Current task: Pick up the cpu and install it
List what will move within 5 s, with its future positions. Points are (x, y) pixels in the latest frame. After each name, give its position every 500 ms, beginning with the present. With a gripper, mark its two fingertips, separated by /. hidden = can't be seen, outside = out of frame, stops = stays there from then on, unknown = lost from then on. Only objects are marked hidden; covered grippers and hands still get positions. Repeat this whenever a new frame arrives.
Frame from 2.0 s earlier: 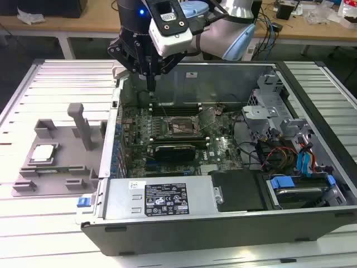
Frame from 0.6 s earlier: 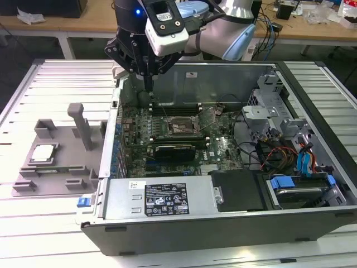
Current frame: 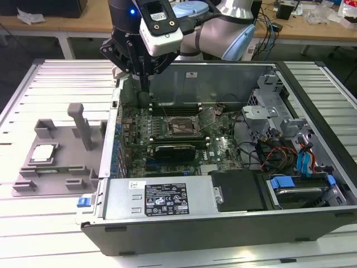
gripper: (146, 92)/(146, 92) (142, 92)/(141, 92) (135, 92)/(135, 92) (133, 92)/(133, 92) (130, 92)/(129, 92) (126, 92)/(126, 92) (120, 92)/(120, 92) (114, 92)/(113, 92) (108, 92)/(107, 92) (103, 92)/(103, 92) (100, 93)/(100, 93)

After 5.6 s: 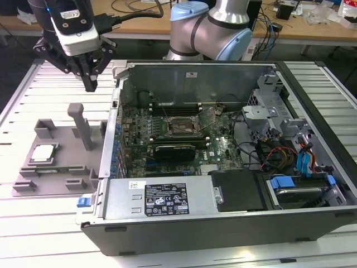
gripper: (95, 93)/(94, 93) (90, 93)/(90, 93) (87, 93)/(87, 93) (83, 93)/(83, 93) (81, 93)/(80, 93) (78, 93)/(78, 93) (76, 93)/(76, 93) (71, 93)/(71, 93) (66, 93)/(66, 93) (59, 93)/(58, 93) (54, 94)/(54, 94)

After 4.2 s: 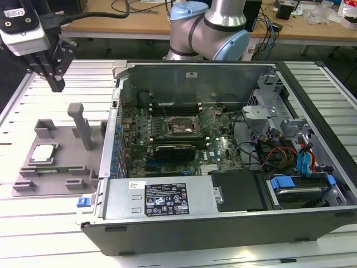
gripper: (63, 93)/(63, 93) (57, 93)/(56, 93) (53, 94)/(53, 94) (50, 95)/(50, 95) (47, 96)/(47, 96) (44, 96)/(44, 96) (43, 96)/(43, 96) (41, 97)/(41, 97) (40, 98)/(40, 98) (39, 103)/(39, 103) (38, 107)/(37, 107)

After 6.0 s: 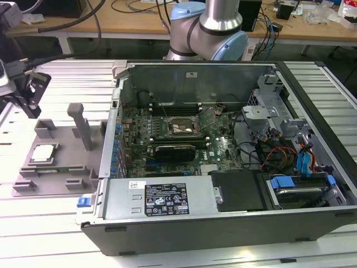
gripper: (39, 119)/(39, 119) (40, 121)/(40, 121) (40, 123)/(40, 123) (40, 124)/(40, 124) (40, 124)/(40, 124) (40, 124)/(39, 124) (39, 125)/(38, 125) (38, 125)/(37, 125) (36, 125)/(36, 125) (36, 126)/(35, 126) (34, 130)/(33, 130)

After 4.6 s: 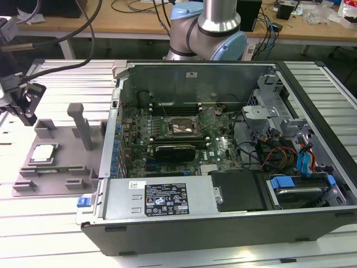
gripper: (36, 127)/(35, 127) (33, 130)/(33, 130) (33, 136)/(33, 136) (36, 140)/(35, 140) (38, 143)/(37, 143) (40, 147)/(40, 147) (41, 150)/(41, 150) (42, 152)/(42, 152) (43, 153)/(43, 153) (50, 153)/(36, 152) (54, 152)/(31, 152)

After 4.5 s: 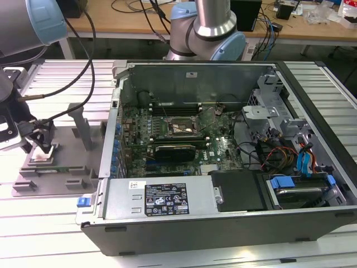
gripper: (50, 153)/(36, 152) (54, 152)/(31, 152) (55, 154)/(32, 154) (57, 155)/(34, 155) stops

